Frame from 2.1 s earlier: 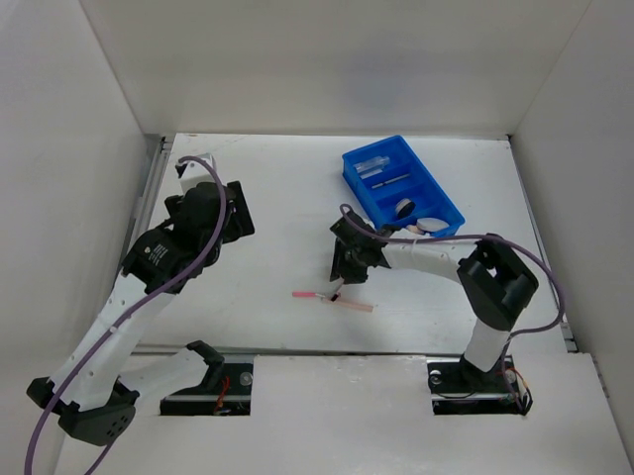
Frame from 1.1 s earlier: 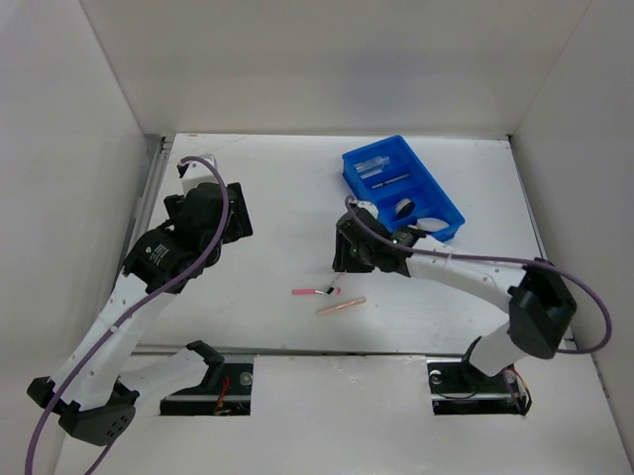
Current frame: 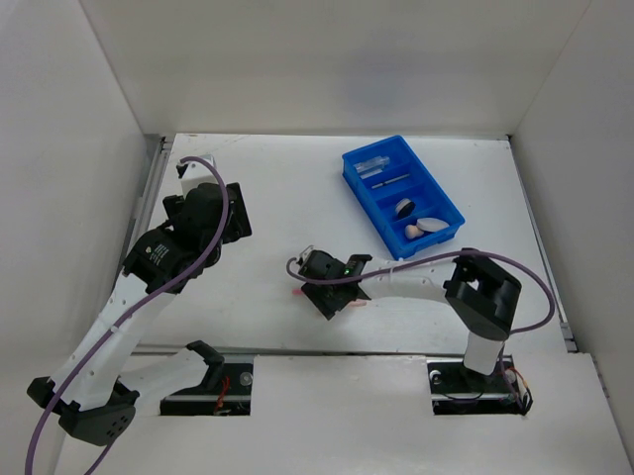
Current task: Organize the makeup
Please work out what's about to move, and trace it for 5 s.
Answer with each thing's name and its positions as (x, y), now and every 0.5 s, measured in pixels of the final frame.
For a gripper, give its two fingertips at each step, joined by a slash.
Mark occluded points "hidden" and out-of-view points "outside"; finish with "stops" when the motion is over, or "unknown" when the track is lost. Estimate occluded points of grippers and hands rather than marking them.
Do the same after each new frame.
rose-gold makeup stick: (341, 306) (339, 314) (340, 313) (356, 257) (372, 201) (383, 173) hidden hidden hidden hidden hidden
robot's left gripper: (201, 223)/(238, 216) (201, 223)/(238, 216) (201, 223)/(238, 216) (198, 221)/(235, 214) (196, 220)/(234, 213) (191, 219)/(229, 211) stops
robot's right gripper: (327, 310)/(342, 296) (326, 312)/(330, 308) (328, 303)/(331, 301) (373, 182)/(376, 184) (385, 168)/(386, 170) (397, 167)/(398, 170) (396, 160)/(403, 177) (343, 191)/(357, 193) (330, 266)/(342, 266) (340, 269)/(356, 275) (338, 266)/(342, 267)

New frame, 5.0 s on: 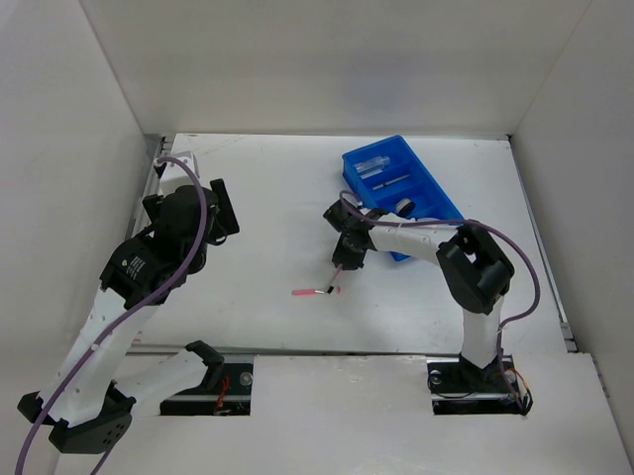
thin pink brush with black tip: (338, 273) (338, 266) (377, 197) (392, 175) (391, 186) stops
thick pink brush with silver ferrule: (316, 292) (318, 291) (318, 291) (318, 291) (318, 291) (318, 291) hidden hidden (320, 287) (323, 265) (378, 163)
robot's left gripper: (186, 218)/(225, 209) (186, 219)/(225, 211) (184, 219)/(223, 212) (184, 218)/(224, 211) (184, 216)/(224, 209) (177, 216)/(217, 208) (169, 216)/(210, 207) stops
robot's right gripper: (338, 266)/(343, 268) (341, 259)/(341, 259) (367, 166)/(367, 166) (400, 173)/(400, 173) (393, 166)/(400, 178) (342, 196)/(359, 196) (310, 296)/(321, 281) (304, 294)/(314, 280) (308, 285)/(312, 279) (316, 256)/(318, 254) (382, 150)/(384, 152)

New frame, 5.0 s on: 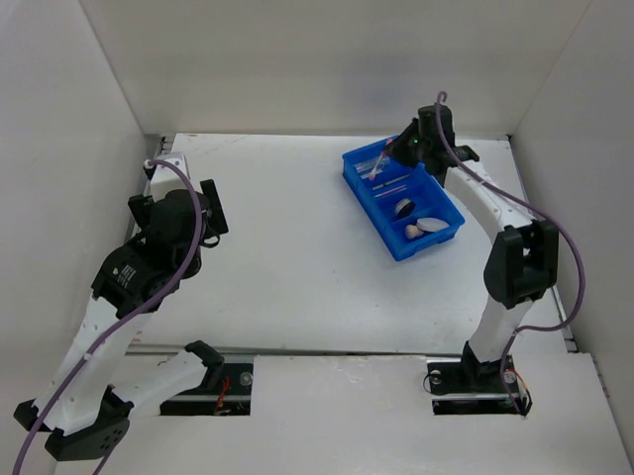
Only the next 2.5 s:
thick pink brush with silver ferrule: (380, 159) (385, 165) (394, 173) (396, 185) (391, 186) (388, 186)
robot's left gripper: (169, 216)/(210, 207) (169, 216)/(210, 207) (171, 215)/(212, 207) (173, 214)/(215, 206) (177, 208)/(219, 201) (190, 204)/(236, 197)
robot's right gripper: (383, 150)/(384, 152) (391, 159)/(392, 161) (403, 163)/(404, 167) (400, 162)/(407, 177) (459, 134)/(478, 151) (488, 172)/(516, 199)

